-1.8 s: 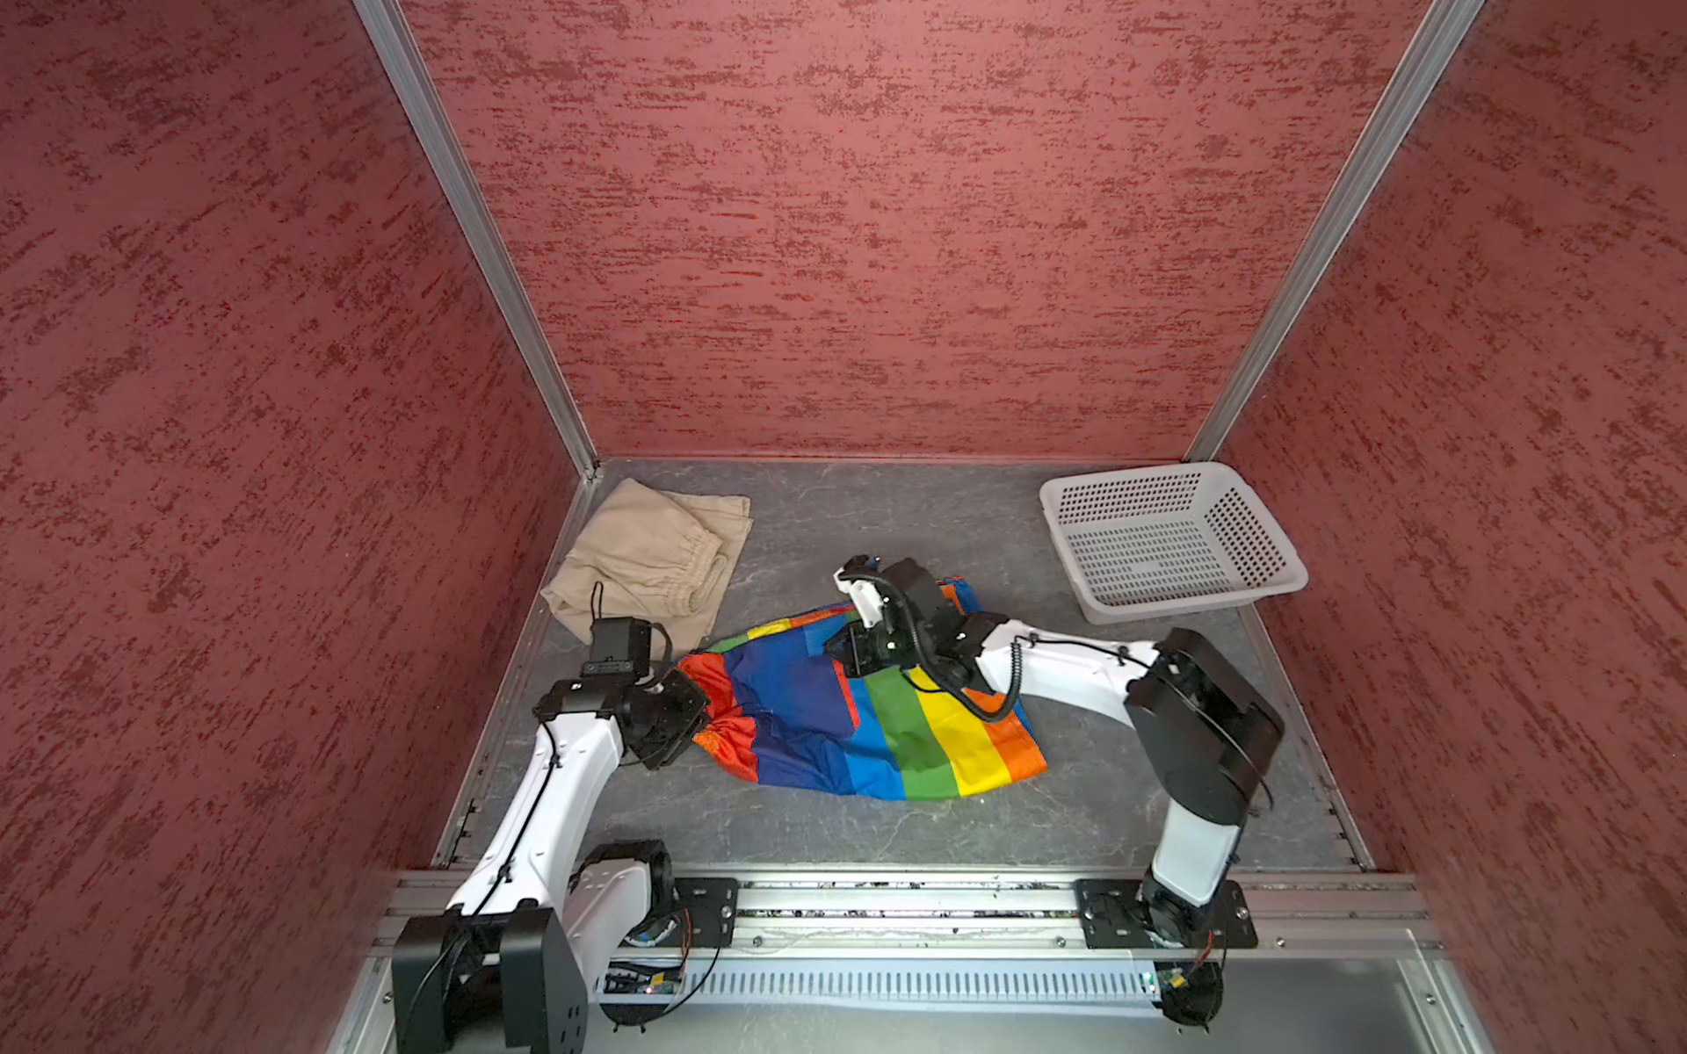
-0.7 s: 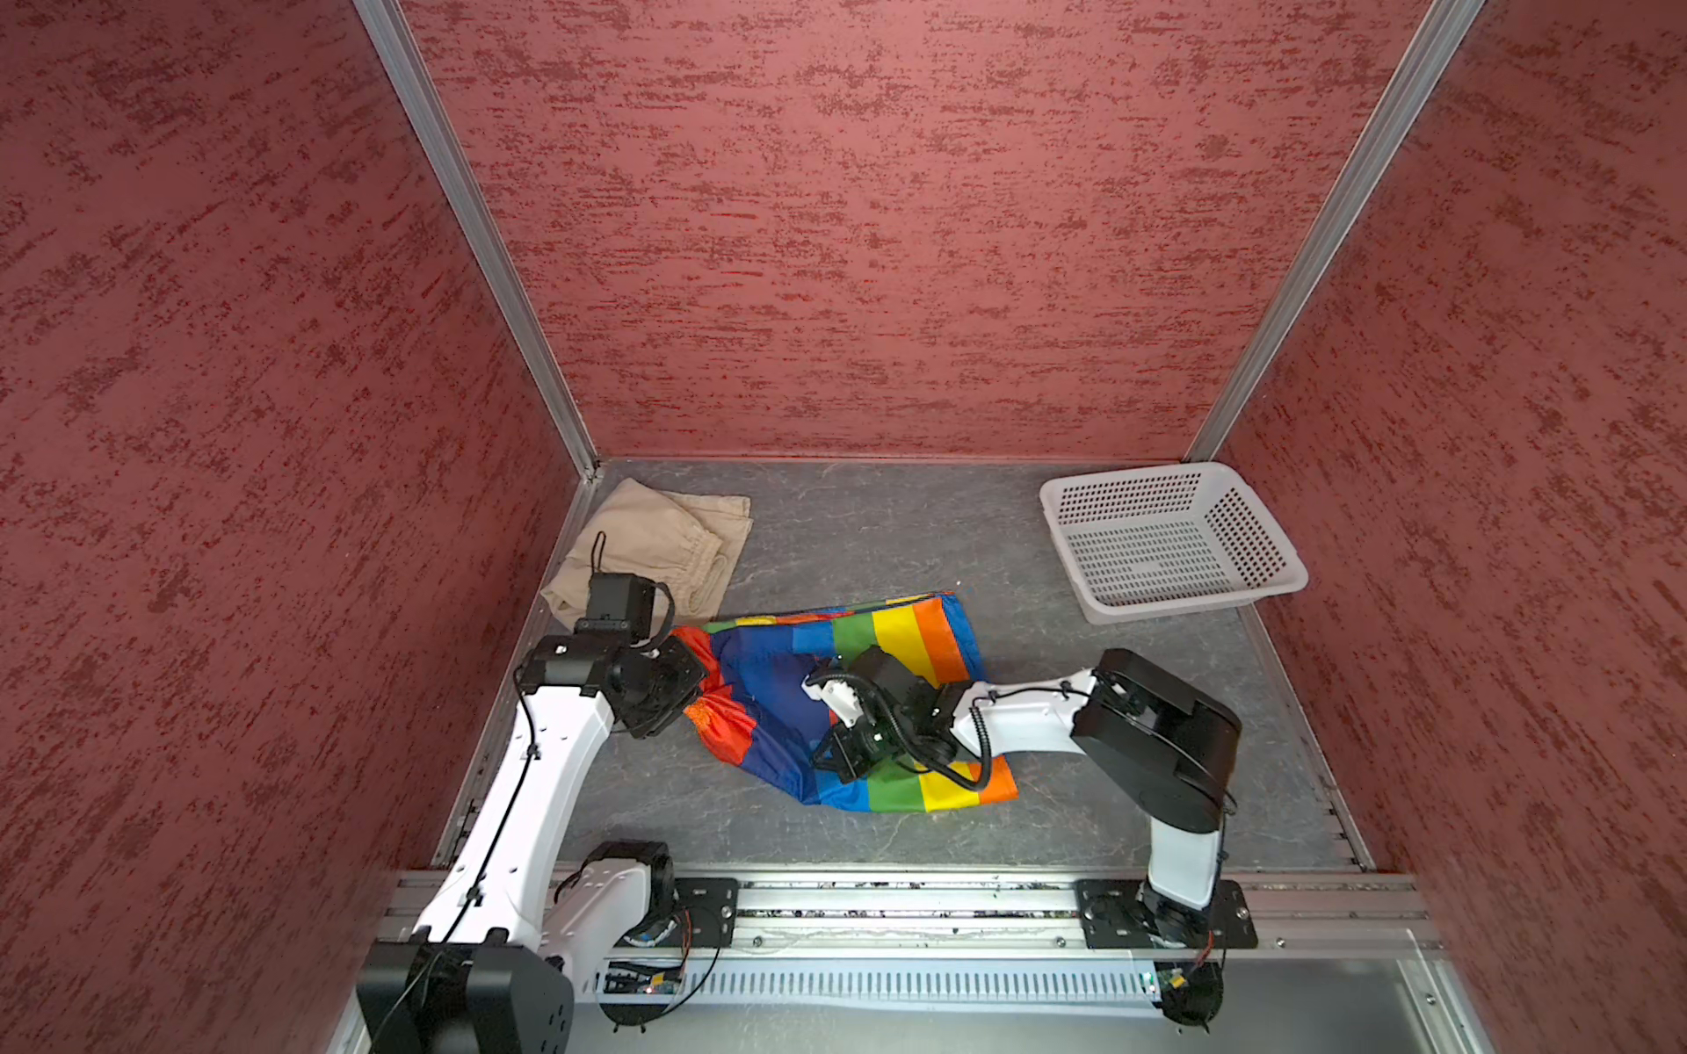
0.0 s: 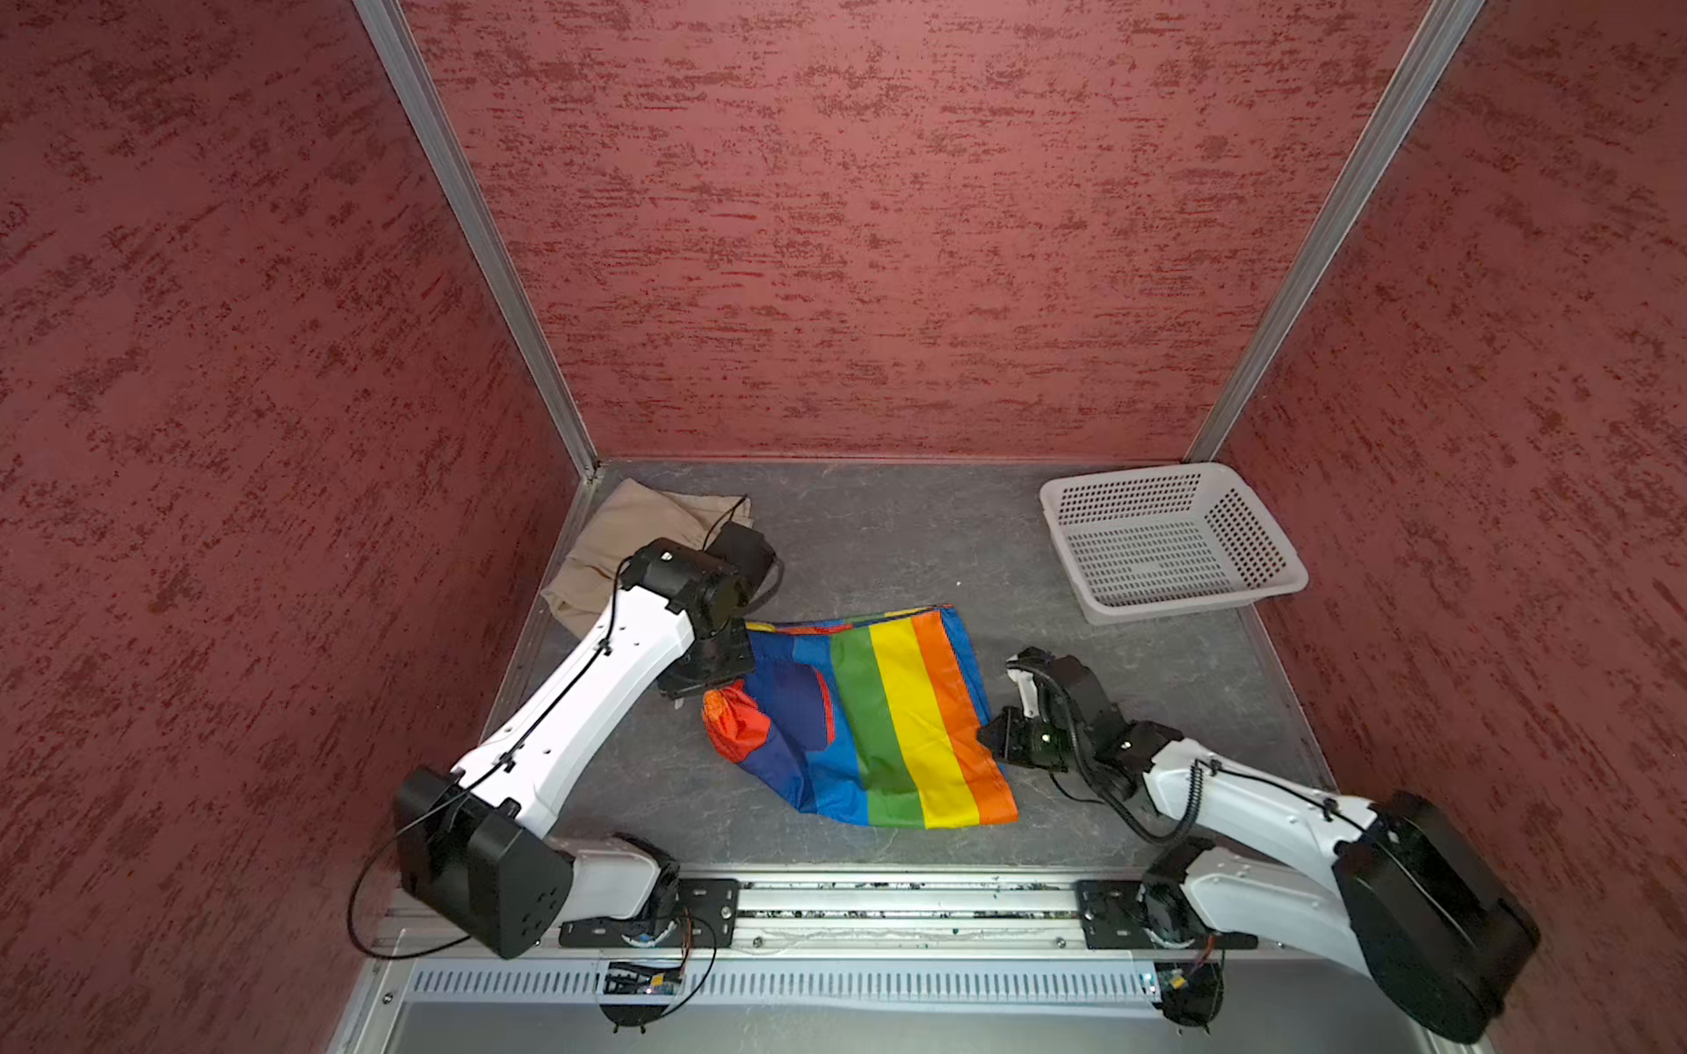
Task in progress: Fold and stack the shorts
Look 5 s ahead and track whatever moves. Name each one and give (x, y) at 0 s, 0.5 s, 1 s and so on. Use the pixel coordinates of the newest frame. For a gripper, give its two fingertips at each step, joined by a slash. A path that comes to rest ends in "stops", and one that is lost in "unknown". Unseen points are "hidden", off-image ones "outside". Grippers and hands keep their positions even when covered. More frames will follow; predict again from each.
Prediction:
rainbow striped shorts: (870, 717) (886, 717) (899, 717) (900, 717) (908, 719) (913, 719) (917, 716) (912, 713) stops
robot's left gripper: (702, 684)/(710, 682) (781, 643)/(789, 642) (879, 639)/(886, 640) (922, 671)/(929, 672) (943, 705)/(976, 704) (953, 703)/(1017, 691) (919, 610)/(953, 596) (845, 600)/(859, 590) (838, 606)/(844, 602) (815, 576)/(818, 574) (857, 645)/(857, 644)
robot's right gripper: (975, 736)/(976, 736) (982, 759)/(982, 759) (981, 756)/(981, 756) (973, 749)/(973, 749) (971, 746)/(971, 746) (1022, 744)/(1048, 753) (997, 708)/(1008, 711) (876, 751)/(876, 751) (878, 798)/(878, 798) (871, 793)/(871, 793) (866, 790)/(866, 790)

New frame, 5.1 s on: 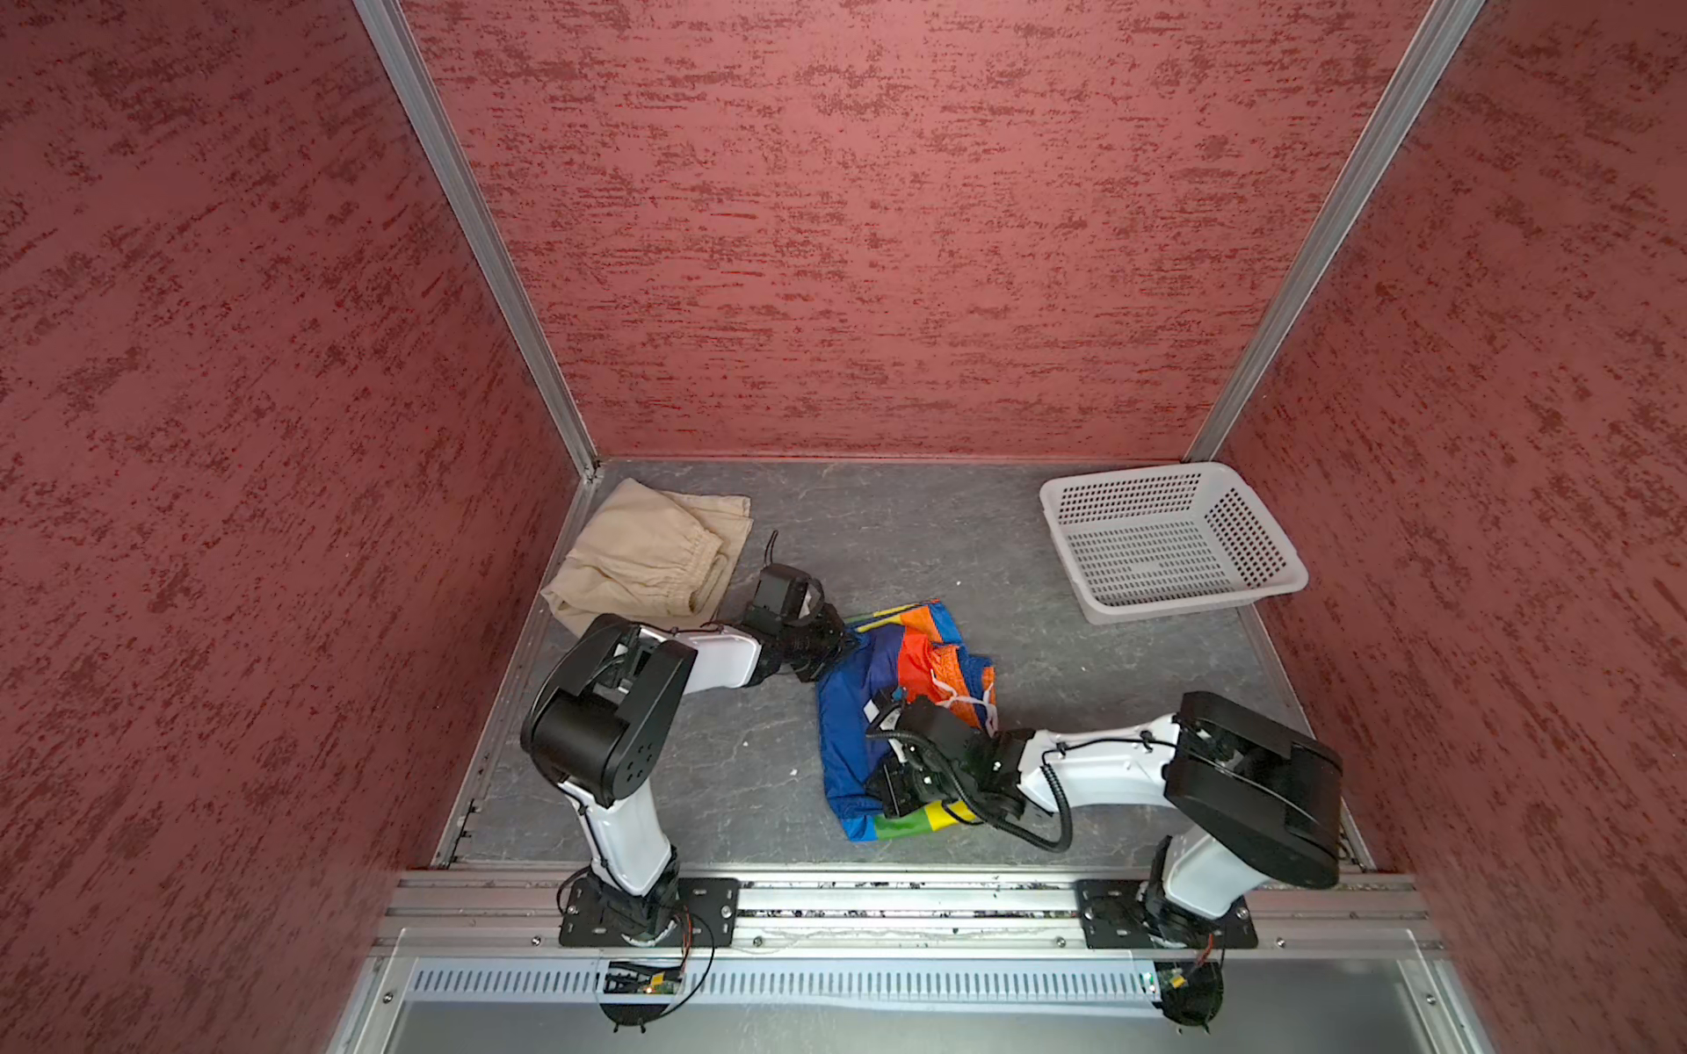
rainbow striped shorts: (902, 719) (904, 717) (914, 718) (931, 722) (924, 713) (917, 706) (909, 698) (916, 690) (920, 683) (907, 657) (878, 615)
robot's left gripper: (856, 643)/(857, 642) (829, 630)/(829, 629) (852, 571)/(853, 570) (886, 715)/(887, 715) (887, 745)/(888, 744) (863, 700)/(875, 690) (779, 663)/(819, 620) (779, 725)/(819, 678) (827, 749)/(869, 707) (878, 716)/(879, 714) (849, 612)/(850, 610)
robot's right gripper: (867, 790)/(867, 790) (883, 789)/(888, 787) (925, 668)/(939, 667) (877, 658)/(877, 658) (899, 643)/(899, 643) (920, 599)/(939, 599) (896, 762)/(948, 720) (867, 811)/(900, 763) (881, 778)/(886, 772) (880, 763)/(895, 746) (887, 745)/(939, 709)

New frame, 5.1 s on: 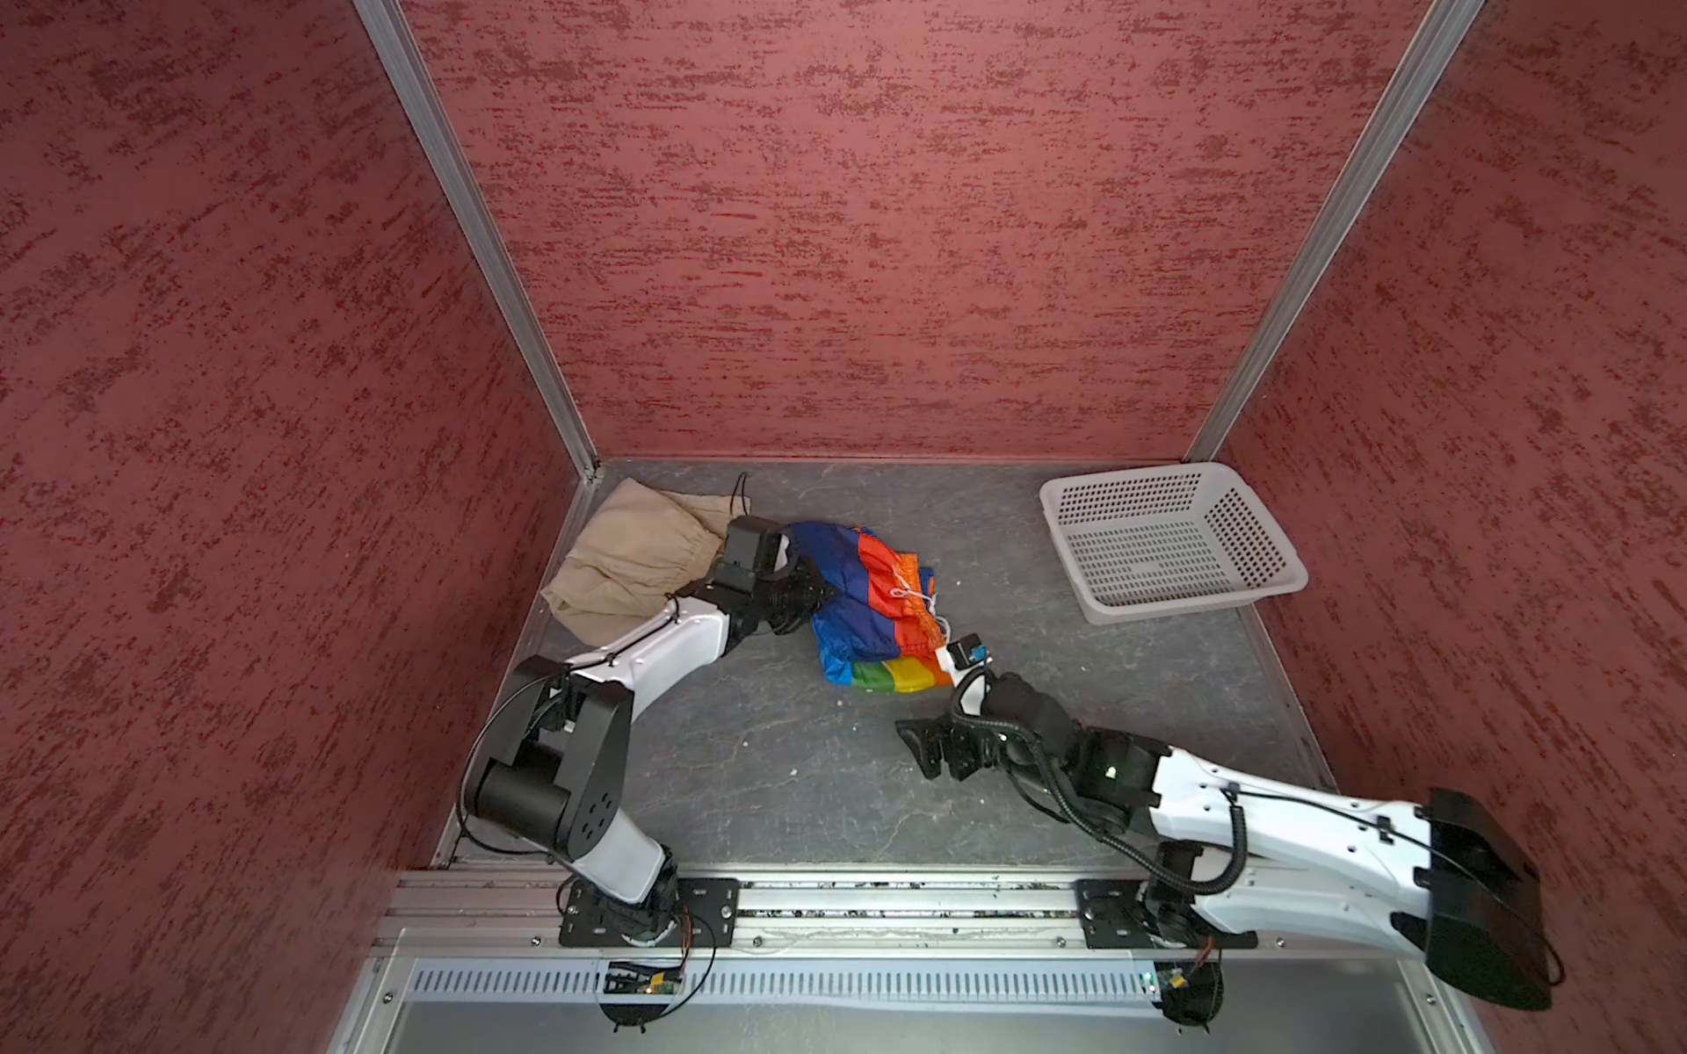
rainbow striped shorts: (873, 606) (838, 590) (804, 574) (740, 570) (700, 568) stops
robot's left gripper: (837, 592)/(838, 591) (838, 546)/(839, 545) (773, 541)/(775, 541) (704, 533)/(706, 533) (640, 523)/(660, 523) (543, 539)/(609, 530) (581, 555)/(655, 523) (633, 626)/(703, 610) (623, 623)/(687, 603) (628, 598)/(690, 580) (652, 594)/(714, 587)
robot's right gripper: (897, 727)/(950, 697) (928, 695)/(983, 679) (926, 701)/(978, 689) (919, 708)/(970, 697) (916, 714)/(966, 705) (914, 710)/(964, 704) (929, 625)/(987, 619) (1044, 589)/(1109, 592) (1079, 563)/(1142, 572) (1107, 566)/(1170, 581) (1095, 585)/(1158, 590)

